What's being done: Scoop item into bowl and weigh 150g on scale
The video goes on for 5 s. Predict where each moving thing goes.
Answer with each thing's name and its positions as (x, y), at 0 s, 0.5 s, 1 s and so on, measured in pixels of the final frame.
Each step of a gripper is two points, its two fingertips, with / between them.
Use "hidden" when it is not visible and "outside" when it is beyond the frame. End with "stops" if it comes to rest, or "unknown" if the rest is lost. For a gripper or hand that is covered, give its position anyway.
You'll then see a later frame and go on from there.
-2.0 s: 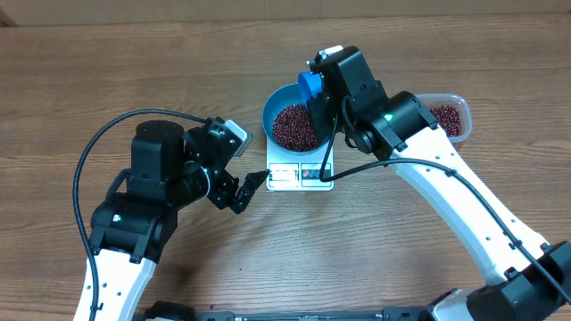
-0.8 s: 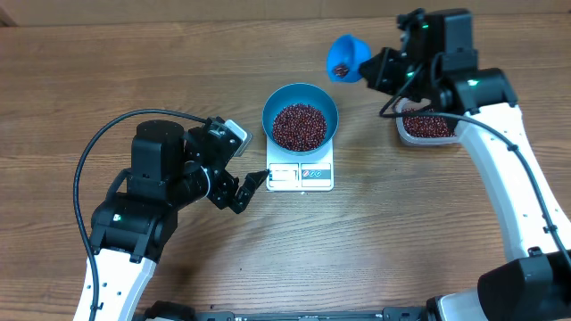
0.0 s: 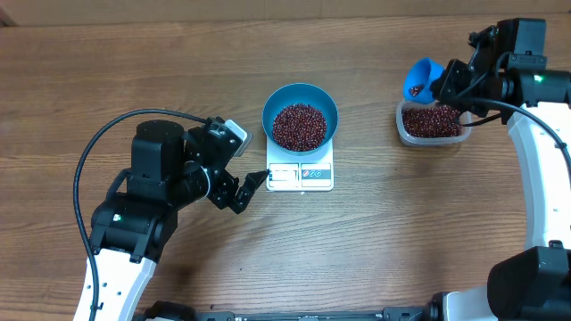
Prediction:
blue plastic scoop: (429, 82) (443, 103) (462, 119) hidden hidden hidden hidden (429, 120) (426, 122) stops
robot's right gripper: (434, 89)/(434, 89) (449, 109)/(449, 109) (464, 116)/(464, 116) (460, 110)/(460, 110) (463, 104)/(463, 104) (443, 90)/(443, 90) (436, 101)/(436, 101) (427, 115)/(427, 115) (419, 99)/(435, 134) (422, 104)/(446, 142) (416, 89)/(447, 121)

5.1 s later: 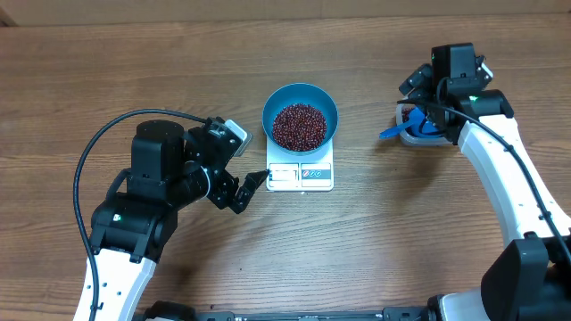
robot's left gripper: (229, 142)/(266, 174) (229, 142)/(266, 174) (229, 141)/(266, 174) (229, 142)/(266, 174) (229, 142)/(266, 174) (229, 142)/(266, 174) (229, 142)/(266, 174) (229, 142)/(266, 174) (229, 142)/(266, 174) (221, 153)/(259, 187) (212, 171)/(253, 204)
robot's right gripper: (414, 85)/(448, 116) (408, 99)/(452, 114) (425, 117)/(479, 121) stops

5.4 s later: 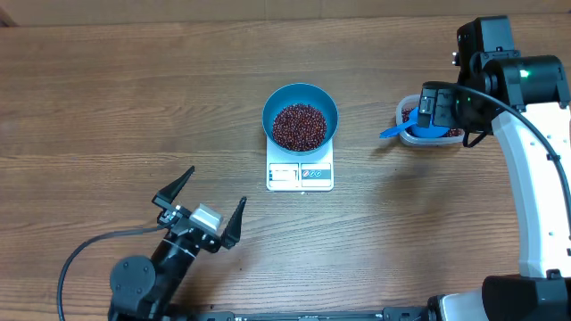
robot's left gripper: (195, 168)/(243, 197) (179, 173)/(234, 193) (185, 174)/(235, 194) (187, 182)/(233, 200) (180, 183)/(227, 197) (156, 186)/(205, 190) stops
robot's right gripper: (428, 118)/(483, 122) (428, 118)/(483, 122) (428, 118)/(483, 121) (428, 118)/(483, 121) (428, 118)/(483, 121) (428, 118)/(483, 121) (428, 118)/(483, 121) (428, 118)/(483, 121) (428, 118)/(483, 121) (428, 118)/(483, 121) (424, 105)/(478, 110)

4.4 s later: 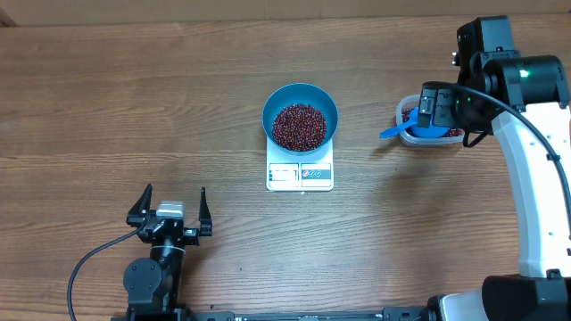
robot's right gripper: (428, 118)/(483, 121) (426, 116)/(481, 120) (409, 65)/(460, 71) (407, 76)/(457, 78) (416, 128)/(466, 121) (416, 169)/(463, 161) (413, 177)/(460, 171) (403, 184)/(449, 174) stops

